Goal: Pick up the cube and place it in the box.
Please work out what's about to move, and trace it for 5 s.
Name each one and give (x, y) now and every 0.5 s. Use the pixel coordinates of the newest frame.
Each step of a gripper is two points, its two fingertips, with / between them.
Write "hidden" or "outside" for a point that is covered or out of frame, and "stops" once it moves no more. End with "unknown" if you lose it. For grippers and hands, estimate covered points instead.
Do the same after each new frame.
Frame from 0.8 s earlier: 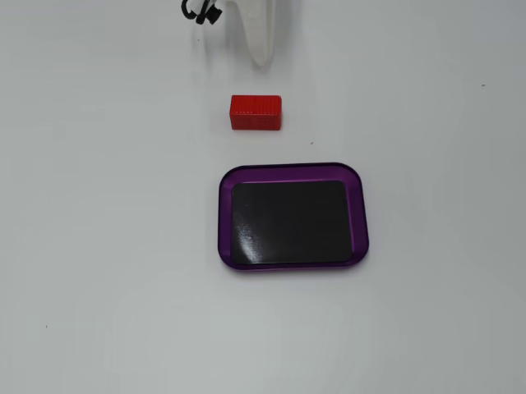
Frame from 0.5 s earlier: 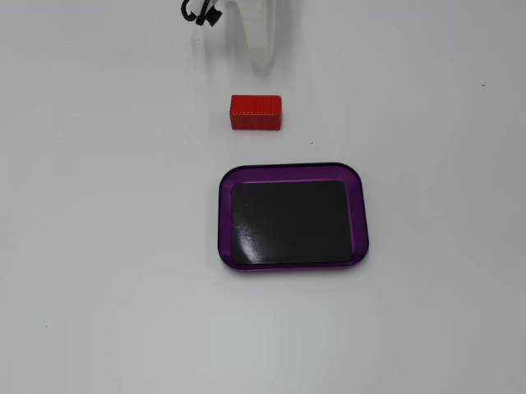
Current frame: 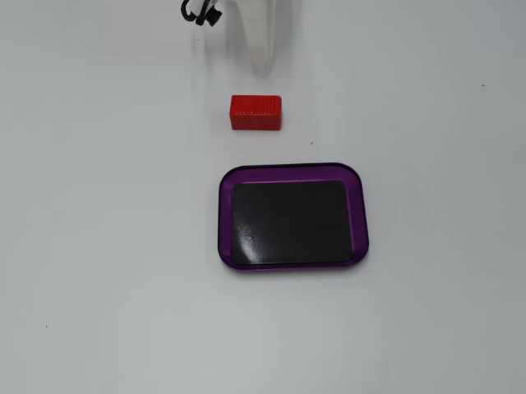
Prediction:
red block: (256, 112) (256, 112) (256, 112) (256, 112) (256, 110) (248, 80) (284, 111) (299, 154) (306, 195) (313, 236) (314, 244)
white robot gripper: (261, 69)/(265, 66) (256, 59)/(262, 53) (251, 115)/(260, 80) (232, 153)/(246, 98) (240, 134)/(247, 98) (232, 99)/(239, 71) (273, 129)/(275, 101) (285, 115)/(284, 96) (287, 86)/(283, 79) (288, 57)/(282, 62) (280, 61)/(279, 68)

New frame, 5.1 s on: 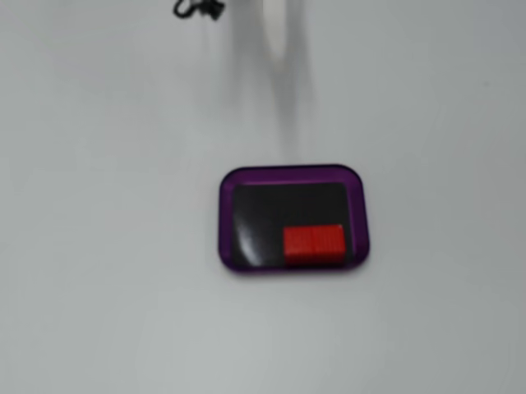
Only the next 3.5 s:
white robot gripper: (278, 64)/(279, 70) (270, 76)/(272, 72) (273, 64)/(275, 61) stops

